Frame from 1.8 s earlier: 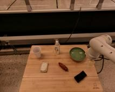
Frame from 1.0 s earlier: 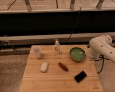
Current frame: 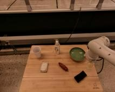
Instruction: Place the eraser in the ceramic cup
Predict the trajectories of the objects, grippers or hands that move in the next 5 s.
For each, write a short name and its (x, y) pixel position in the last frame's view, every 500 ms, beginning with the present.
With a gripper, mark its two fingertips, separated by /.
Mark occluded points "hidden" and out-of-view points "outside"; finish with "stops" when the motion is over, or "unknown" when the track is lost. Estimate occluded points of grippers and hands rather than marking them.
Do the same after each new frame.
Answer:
robot's right gripper: (89, 67)/(84, 54) (88, 70)/(82, 58) (88, 73)/(81, 61) (89, 75)/(80, 64) (89, 77)/(79, 66) (88, 78)/(78, 68) (87, 79)/(77, 69) (87, 79)/(76, 70) (86, 80)/(76, 71) (85, 79)/(76, 72) (82, 77)/(78, 73)

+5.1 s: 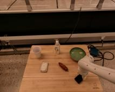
black rectangular eraser: (80, 78) (81, 76) (81, 74) (79, 71) (77, 68) (74, 64) (70, 61) (66, 59) (63, 57) (60, 54) (57, 53)
robot's right gripper: (82, 77)/(79, 74) (81, 74)/(80, 74) (81, 72)/(80, 72) (80, 69)/(79, 68) (77, 65)/(76, 64) (75, 62)/(74, 62) (70, 59)/(69, 58) (67, 57)/(66, 56) (62, 54)/(62, 54) (60, 52)/(59, 52) (57, 50)/(56, 50)

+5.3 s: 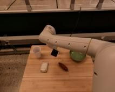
black rectangular eraser: (56, 52) (54, 50) (52, 50) (52, 49) (50, 48) (48, 47) (45, 46) (43, 46) (40, 45) (39, 46) (39, 46)
robot's right gripper: (55, 49)/(54, 49) (53, 48)/(52, 48) (52, 47)/(51, 47) (51, 47)/(50, 46) (49, 46)/(48, 45) (47, 44)/(46, 44) (44, 44)/(43, 44) (41, 43)/(40, 43) (39, 43)/(38, 43) (38, 43)/(37, 43) (38, 44)/(37, 44)

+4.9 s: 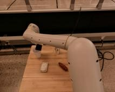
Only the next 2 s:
robot's right gripper: (38, 44)/(37, 44) (38, 44)/(37, 44) (37, 44)/(36, 44) (37, 44)/(35, 44) (39, 44)/(34, 44)

